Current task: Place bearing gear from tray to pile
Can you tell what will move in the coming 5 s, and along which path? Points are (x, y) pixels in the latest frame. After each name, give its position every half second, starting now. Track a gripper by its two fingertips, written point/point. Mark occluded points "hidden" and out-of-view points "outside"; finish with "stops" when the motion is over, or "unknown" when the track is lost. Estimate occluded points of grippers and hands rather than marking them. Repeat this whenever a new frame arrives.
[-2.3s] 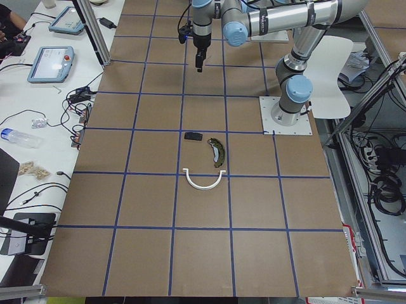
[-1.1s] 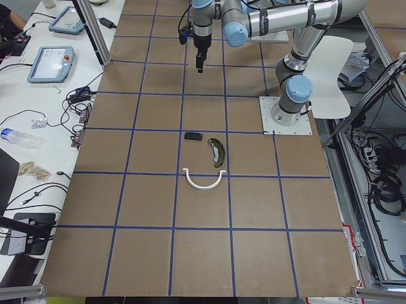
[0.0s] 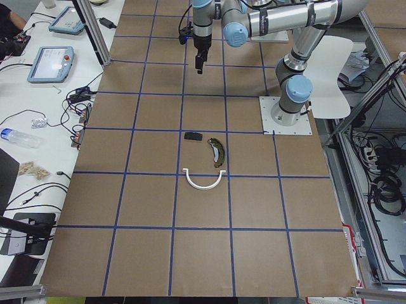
robot's right gripper: outside (190, 15)/(190, 12) (195, 42)/(195, 40) (203, 64)/(204, 62) (199, 62)/(200, 57) (189, 33)/(191, 24) (192, 1)/outside outside outside outside outside

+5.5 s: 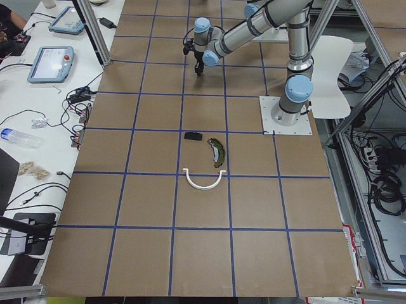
small black bearing gear: (199, 74) (196, 75) (192, 78) (186, 106) (182, 132) (189, 146) (194, 148) (196, 148) stops
small black bearing gear: hidden hidden hidden hidden hidden (195, 31) (198, 55) (200, 66) (202, 74) hidden hidden
robot's left gripper: (199, 76)/(203, 69) (200, 74)/(201, 72) (190, 80)/(191, 77) (179, 111)/(181, 108) (185, 140)/(186, 136) (193, 148)/(194, 144) (196, 148)/(198, 144) (195, 149)/(197, 144) (184, 147)/(190, 132) (174, 119)/(180, 107) (179, 87)/(182, 76)
robot's right gripper: outside outside outside outside (196, 10)/(196, 8) (198, 41)/(199, 38) (203, 62)/(203, 60) (201, 67)/(202, 63) (185, 33)/(186, 25) outside outside

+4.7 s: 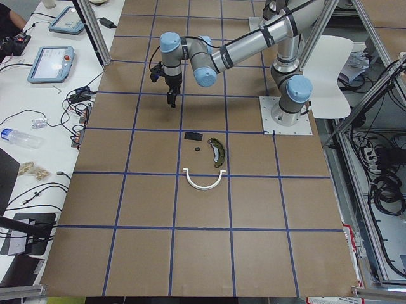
small black bearing gear: hidden hidden (202, 74) (202, 74) (202, 74) (203, 75) (203, 75) (192, 76) (182, 85) (174, 114) (181, 131)
robot's left gripper: (174, 109)/(178, 96) (184, 77)/(187, 67) (196, 71)/(198, 61) (202, 76)/(204, 66) (204, 78)/(206, 68) (205, 77)/(206, 71) (204, 76)/(205, 72) (198, 74)/(198, 71) (181, 83)/(181, 80) (175, 116)/(175, 112) (185, 144)/(186, 140)

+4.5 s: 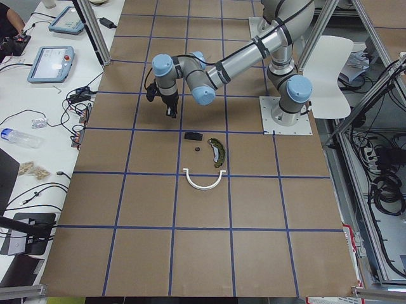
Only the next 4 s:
small black bearing gear: (173, 116) (182, 132) (191, 149) (195, 156) stops
robot's left gripper: (175, 119)/(176, 115) (186, 146)/(187, 142) (195, 155)/(196, 151) (199, 154)/(199, 150) (199, 155)/(200, 151) (196, 160)/(199, 144) (179, 137)/(184, 121) (169, 96)/(174, 81) (178, 64)/(182, 52)

